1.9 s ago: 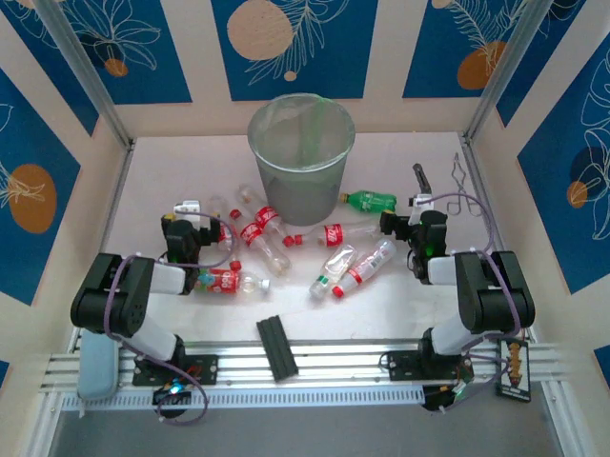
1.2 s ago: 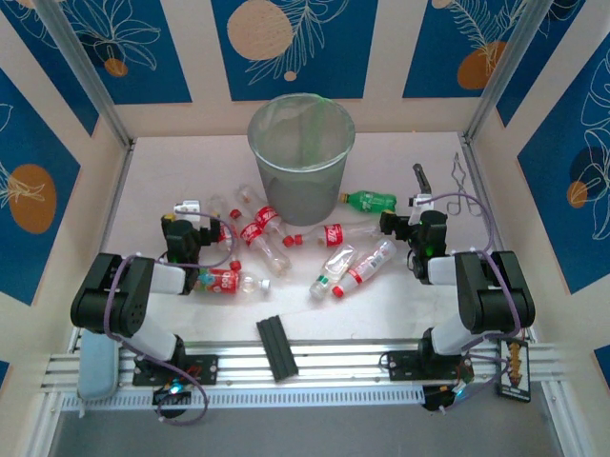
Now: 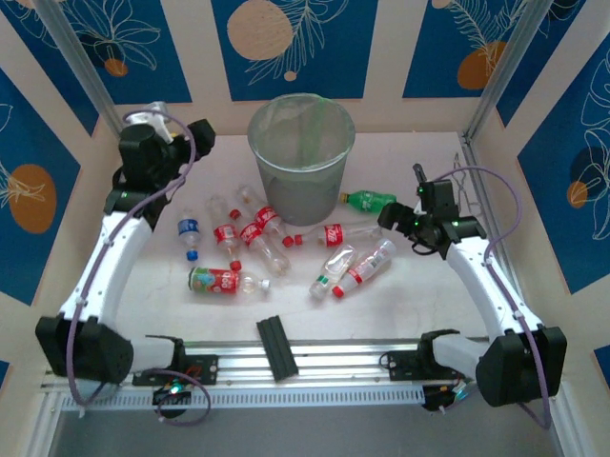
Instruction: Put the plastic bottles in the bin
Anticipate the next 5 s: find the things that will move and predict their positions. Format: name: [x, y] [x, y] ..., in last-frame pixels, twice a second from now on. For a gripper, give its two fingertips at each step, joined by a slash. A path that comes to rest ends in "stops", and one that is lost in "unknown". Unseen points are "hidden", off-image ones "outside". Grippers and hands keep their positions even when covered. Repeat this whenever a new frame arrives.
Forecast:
red-capped bottle with white label: [366, 267] [366, 267] [370, 269] [378, 258] [390, 201] [375, 121] [336, 99] [319, 134] [303, 169] [299, 176] [299, 176]
robot's left gripper: [176, 136]/[205, 125] [224, 132]/[248, 122] [252, 141]/[274, 134] [255, 142]/[276, 137] [253, 146]/[276, 142] [254, 145]/[277, 142] [255, 144]/[278, 141] [254, 143]/[277, 139] [252, 144]/[275, 140] [245, 146]/[270, 146] [240, 144]/[265, 145]
robot's right gripper: [387, 218]/[417, 231] [365, 254]/[389, 267] [367, 256]/[384, 265] [375, 253]/[388, 260] [388, 191]/[402, 195] [380, 96]/[394, 98] [309, 90]/[320, 89] [284, 136]/[295, 134] [277, 151]/[297, 147] [276, 134]/[299, 128] [331, 105]/[359, 104]

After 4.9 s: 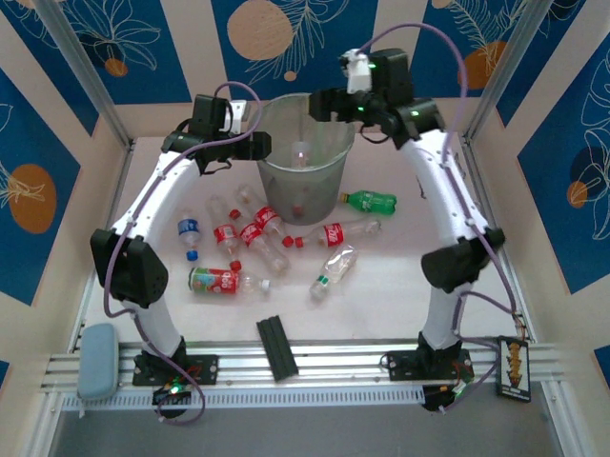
green bottle: [370, 202] [370, 202] [370, 202] [373, 202] [376, 202] [377, 205] [354, 174] [330, 142] [315, 131] [311, 163] [307, 195]
robot's right gripper: [311, 104]/[339, 100] [372, 160]/[398, 168] [366, 191]/[396, 192] [356, 200]/[382, 189] [360, 208]/[384, 200] [366, 207]/[385, 203] [380, 166]/[401, 164] [321, 120]/[343, 111] [304, 140]/[323, 132] [303, 161]/[325, 152] [302, 165]/[326, 155]

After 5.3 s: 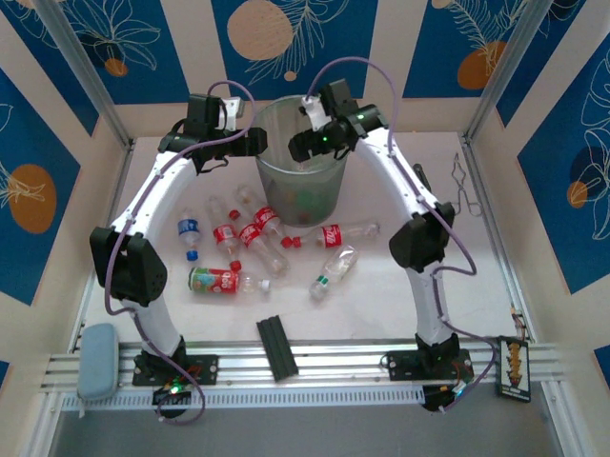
clear bottle with green neck label: [335, 269] [335, 269] [335, 269] [335, 269] [337, 271] [348, 264] [362, 250] [369, 158] [326, 127] [290, 130] [290, 161]
robot's left gripper: [240, 142]/[264, 141] [241, 139]/[265, 139] [246, 139]/[267, 137] [245, 138]/[266, 136] [245, 138]/[266, 136] [247, 139]/[268, 137] [248, 137]/[269, 135] [238, 123]/[256, 122] [240, 131]/[255, 130] [246, 137]/[260, 135] [252, 139]/[262, 138]
robot's right gripper: [296, 152]/[322, 141] [330, 153]/[357, 145] [349, 238]/[372, 242] [328, 257]/[356, 268] [329, 266]/[353, 273] [334, 265]/[352, 270] [356, 242]/[374, 247] [367, 150]/[387, 153] [304, 93]/[321, 94] [276, 127]/[291, 128] [271, 153]/[285, 153]

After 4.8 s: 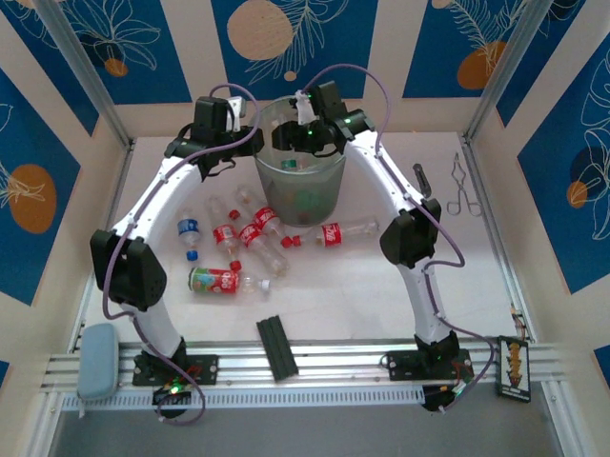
clear bottle with green neck label: [287, 149] [294, 179] [298, 183] stops
Coca-Cola bottle: [336, 233] [337, 235] [337, 234] [337, 234] [337, 234] [337, 234] [339, 234] [358, 237] [361, 239] [366, 234] [357, 196]
robot's right gripper: [274, 144]/[289, 144] [271, 163]/[289, 163] [268, 168]/[294, 167] [283, 132]/[314, 126] [365, 158]/[398, 163] [367, 220]/[389, 233] [350, 220]/[372, 235] [361, 217]/[379, 226] [354, 221]/[376, 231] [362, 221]/[378, 228] [395, 151]/[411, 158]

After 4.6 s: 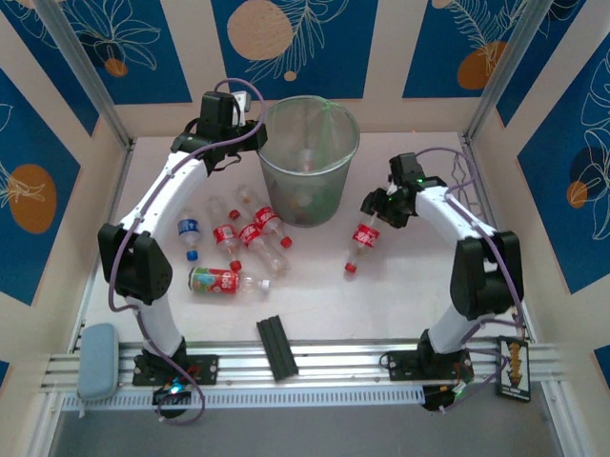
Coca-Cola bottle: [367, 232] [354, 187] [342, 141] [325, 136] [314, 153] [309, 161] stops
robot's left gripper: [256, 134]/[264, 133] [256, 134]/[265, 133] [257, 134]/[265, 133] [257, 134]/[266, 133] [257, 134]/[266, 133] [260, 135]/[268, 134] [259, 135]/[269, 134] [250, 131]/[275, 130] [191, 137]/[223, 132] [167, 225]/[195, 213] [169, 239]/[192, 228]
robot's right gripper: [368, 212]/[384, 220] [398, 138]/[415, 144] [354, 78]/[371, 81] [318, 122]/[334, 121] [302, 153]/[317, 147] [290, 166]/[313, 154] [304, 136]/[331, 127] [343, 121]/[370, 124] [353, 142]/[367, 146] [353, 139]/[361, 142] [353, 141]/[360, 143]

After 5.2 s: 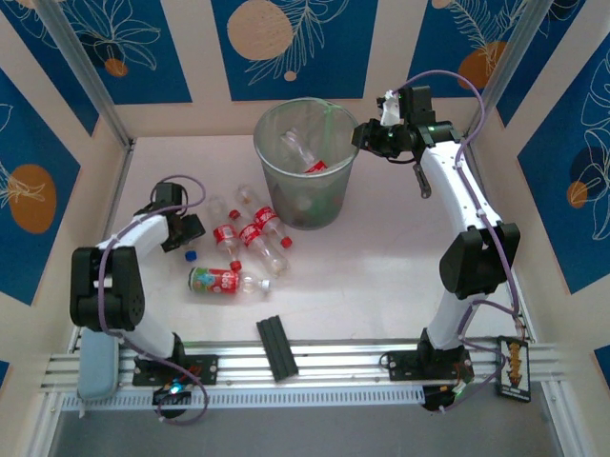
translucent green bin: [306, 163] [302, 164] [298, 166] [294, 167] [290, 169] stops
red-capped bottle with white label: [304, 186] [300, 187] [297, 189] [293, 190] stops
green bottle: [312, 203] [308, 204] [305, 206] [302, 207] [298, 209] stops
clear bottle with green neck label: [298, 189] [296, 190] [293, 192] [290, 194] stops
Coca-Cola bottle: [310, 164] [306, 166] [302, 167] [298, 169] [295, 171] stops
bottle with blue label: [188, 233] [197, 188] [207, 142] [244, 90] [290, 119] [299, 152] [303, 164] [307, 171] stops
Coca-Cola bottle: [224, 230] [220, 232] [215, 234] [209, 236] stops
Coca-Cola bottle: [260, 244] [257, 246] [253, 248] [250, 250] stops
Coca-Cola bottle: [262, 215] [259, 217] [255, 219] [253, 221] stops
bottle with red and green label: [227, 282] [226, 284] [226, 285] [225, 288] [224, 295] [224, 302] [225, 300] stops
robot's left gripper: [174, 242]/[195, 232] [179, 237]/[195, 229] [175, 176]/[191, 169] [234, 94]/[252, 91] [289, 125]/[306, 125] [295, 157]/[310, 158] [300, 174]/[314, 175] [299, 174]/[319, 176] [299, 148]/[323, 152] [237, 129]/[265, 132] [183, 221]/[211, 214]
robot's right gripper: [353, 141]/[359, 143] [353, 142]/[358, 144] [347, 142]/[353, 144] [342, 144]/[348, 146] [337, 146]/[343, 147] [337, 146]/[343, 147] [337, 146]/[344, 147] stops

